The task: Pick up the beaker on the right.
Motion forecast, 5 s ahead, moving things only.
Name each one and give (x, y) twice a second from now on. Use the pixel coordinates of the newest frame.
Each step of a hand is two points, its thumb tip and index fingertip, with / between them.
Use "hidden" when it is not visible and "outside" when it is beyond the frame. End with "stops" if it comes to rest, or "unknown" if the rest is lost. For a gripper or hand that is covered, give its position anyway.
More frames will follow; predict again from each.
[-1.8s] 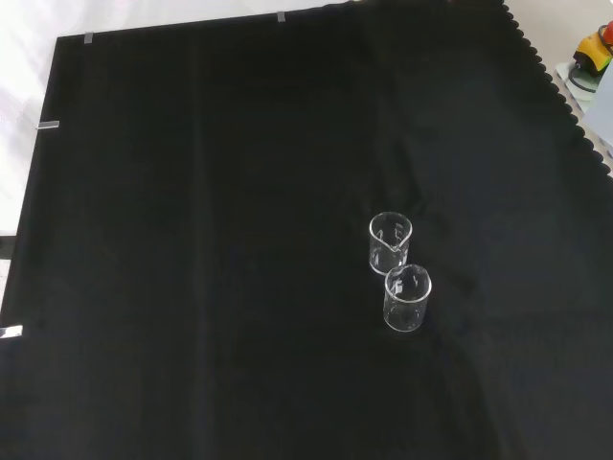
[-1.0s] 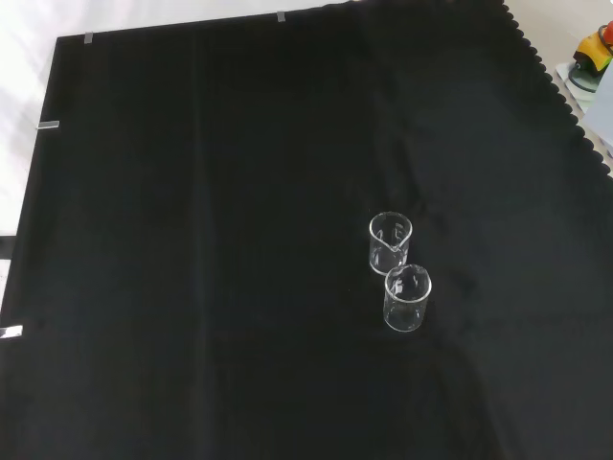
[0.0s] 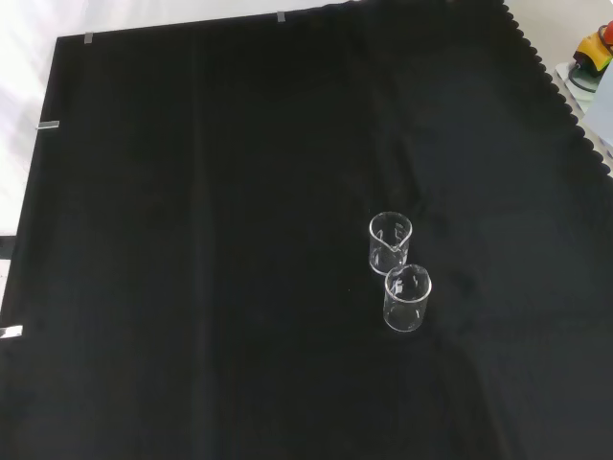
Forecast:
white and black robot hand: outside outside outside outside outside outside outside outside outside (462, 15)/(377, 0) (457, 29)/(372, 1)

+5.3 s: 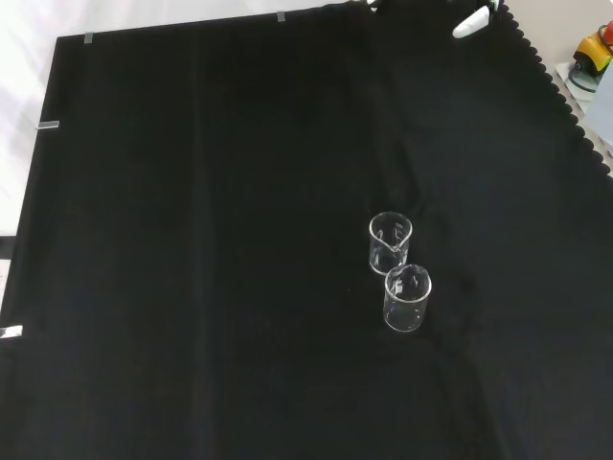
white and black robot hand: (455, 34)/(370, 2) (451, 39)/(366, 8) (447, 51)/(363, 23) (443, 51)/(359, 23) (444, 59)/(361, 32) (444, 72)/(361, 47) (444, 89)/(361, 67) (445, 105)/(360, 85) (444, 114)/(359, 96) (440, 127)/(356, 110) (434, 140)/(350, 123)

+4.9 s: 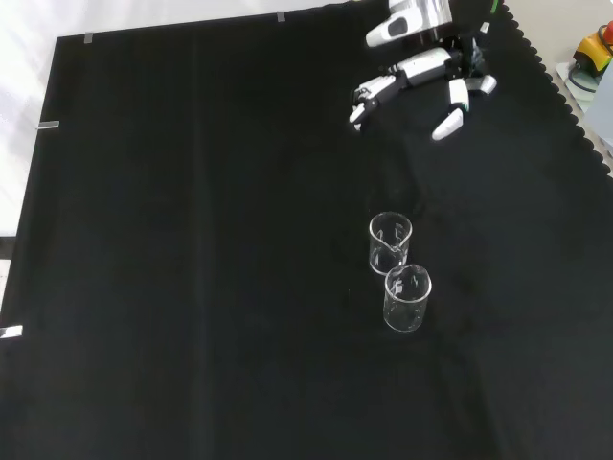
white and black robot hand: (434, 137)/(351, 120) (432, 151)/(349, 137) (429, 154)/(347, 140) (426, 164)/(345, 149) (422, 174)/(343, 158) (418, 187)/(341, 172) (412, 205)/(336, 191) (408, 218)/(331, 205) (409, 219)/(333, 207) (411, 221)/(335, 210) (415, 225)/(339, 213)

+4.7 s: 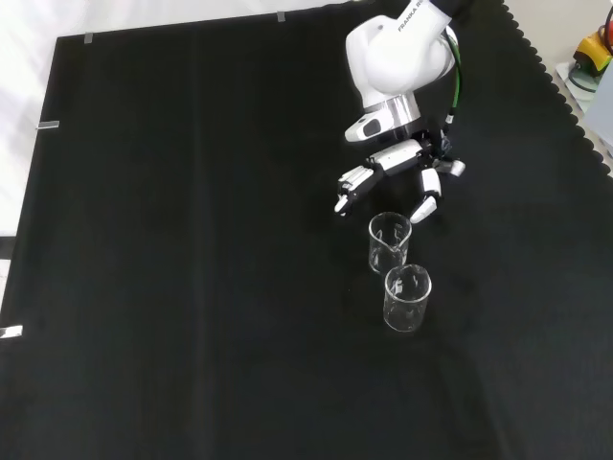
clear glass beaker: (390, 243) (390, 243) (390, 243) (390, 243) (390, 243) (391, 247) (392, 250) (396, 250) (395, 248) (389, 235) (390, 222)
white and black robot hand: (412, 221)/(336, 211) (417, 227)/(342, 214) (422, 231)/(345, 219) (425, 234)/(347, 225) (424, 241)/(346, 233) (426, 249)/(348, 242) (427, 256)/(351, 250) (422, 257)/(369, 256) (417, 256)/(373, 254) (411, 245)/(368, 239) (412, 233)/(368, 226)

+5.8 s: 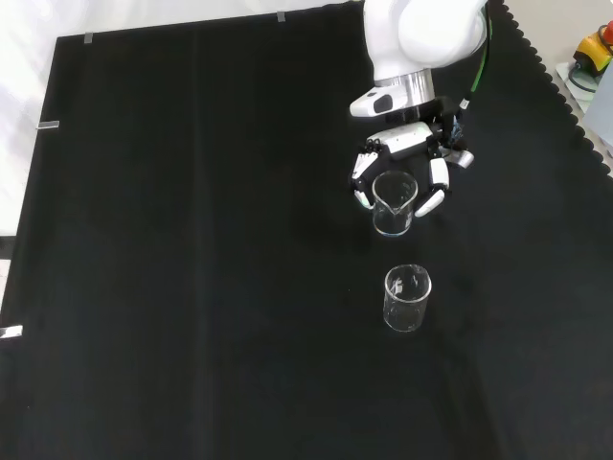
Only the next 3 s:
clear glass beaker: (394, 203) (397, 207) (399, 194) (397, 195) (396, 193) (396, 188) (397, 187)
white and black robot hand: (417, 215)/(371, 207) (420, 218)/(374, 211) (422, 204)/(375, 198) (420, 206)/(373, 200) (419, 204)/(372, 197) (420, 200)/(372, 193) (421, 199)/(374, 192)

